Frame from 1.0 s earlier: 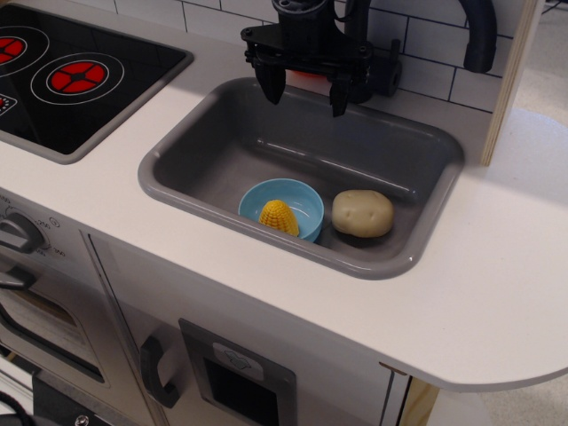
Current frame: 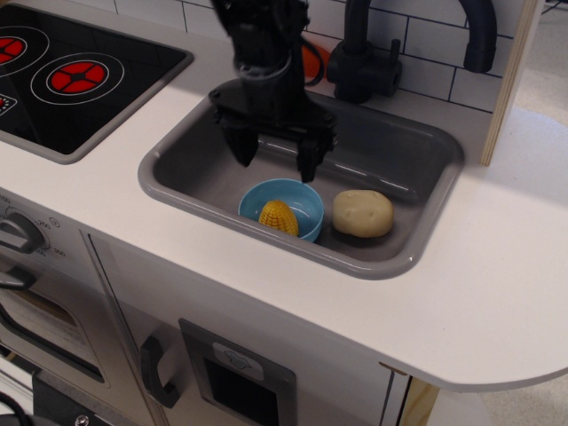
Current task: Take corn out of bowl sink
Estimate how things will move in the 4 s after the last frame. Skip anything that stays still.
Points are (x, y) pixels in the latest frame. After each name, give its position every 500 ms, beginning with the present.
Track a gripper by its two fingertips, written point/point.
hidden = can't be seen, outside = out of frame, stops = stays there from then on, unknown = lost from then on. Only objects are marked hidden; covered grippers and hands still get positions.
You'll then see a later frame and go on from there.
yellow toy corn: (279, 221) (278, 221) (278, 220) (276, 220) (277, 215) (290, 150) (295, 142) (296, 153) (296, 163)
black robot gripper: (245, 166)/(307, 182) (238, 189)/(298, 208) (239, 211)/(298, 233) (249, 217)/(289, 231) (252, 209)/(289, 220) (265, 147)/(304, 153) (272, 138)/(310, 142) (269, 146)/(317, 152) (267, 155)/(325, 162)

